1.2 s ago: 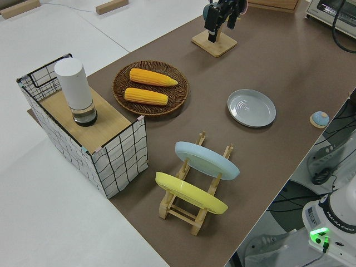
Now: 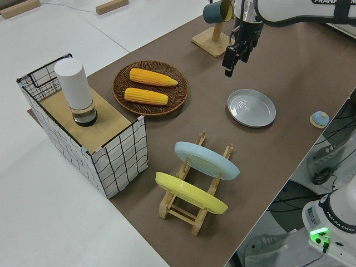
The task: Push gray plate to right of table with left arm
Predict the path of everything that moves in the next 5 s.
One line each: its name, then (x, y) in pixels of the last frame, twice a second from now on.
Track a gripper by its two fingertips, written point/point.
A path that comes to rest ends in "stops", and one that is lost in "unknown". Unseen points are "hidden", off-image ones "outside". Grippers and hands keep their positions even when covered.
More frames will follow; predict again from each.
gray plate: (251, 108) (251, 108) (251, 108) (251, 108) (252, 108) (252, 107) (254, 102) (260, 93) (275, 77) (286, 66) (293, 58)
robot gripper: (229, 76)/(244, 62) (230, 101)/(245, 87) (232, 118)/(246, 104) (234, 123)/(248, 109) (237, 124)/(246, 113) (240, 123)/(244, 118) (243, 117)/(246, 113) (250, 107)/(253, 104) (269, 91)/(271, 88) (281, 79)/(283, 76) (289, 71)/(292, 67)

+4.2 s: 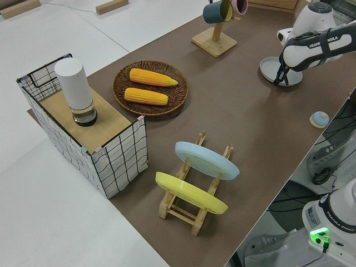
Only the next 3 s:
gray plate: (281, 71) (288, 63) (295, 55) (298, 51) stops
robot gripper: (276, 85)/(278, 81) (284, 76)/(287, 73) (293, 67)/(295, 64) (292, 64)/(297, 58) (284, 63)/(293, 53) (269, 62)/(281, 51) (250, 61)/(264, 49)

